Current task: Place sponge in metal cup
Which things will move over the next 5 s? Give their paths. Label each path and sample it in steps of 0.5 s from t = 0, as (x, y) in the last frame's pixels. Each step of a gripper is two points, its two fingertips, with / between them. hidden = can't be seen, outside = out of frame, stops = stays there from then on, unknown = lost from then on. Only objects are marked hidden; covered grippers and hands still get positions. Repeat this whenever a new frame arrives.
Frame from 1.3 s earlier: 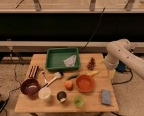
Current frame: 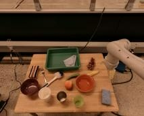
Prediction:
robot's right gripper: (109, 80)/(100, 67) (109, 80)/(100, 67) (109, 80)/(100, 67) (109, 80)/(100, 67) (114, 90)/(99, 78) (116, 97)/(99, 88) (116, 98)/(100, 90) (116, 100)/(100, 91) (115, 101)/(99, 93) (110, 100)/(102, 96) (105, 98)/(104, 97)

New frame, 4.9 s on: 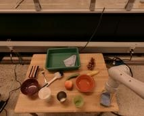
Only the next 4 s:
blue sponge: (106, 99) (101, 96) (98, 94) (93, 93) (84, 94) (71, 94) (64, 96) (61, 98) (63, 96)
robot's right gripper: (106, 98)/(104, 97) (101, 94)/(100, 94) (96, 91)/(95, 91) (96, 91)/(94, 91) (83, 92)/(82, 91) (68, 92)/(67, 92) (65, 95)/(57, 96) (68, 95)/(51, 97) (71, 93)/(53, 95)

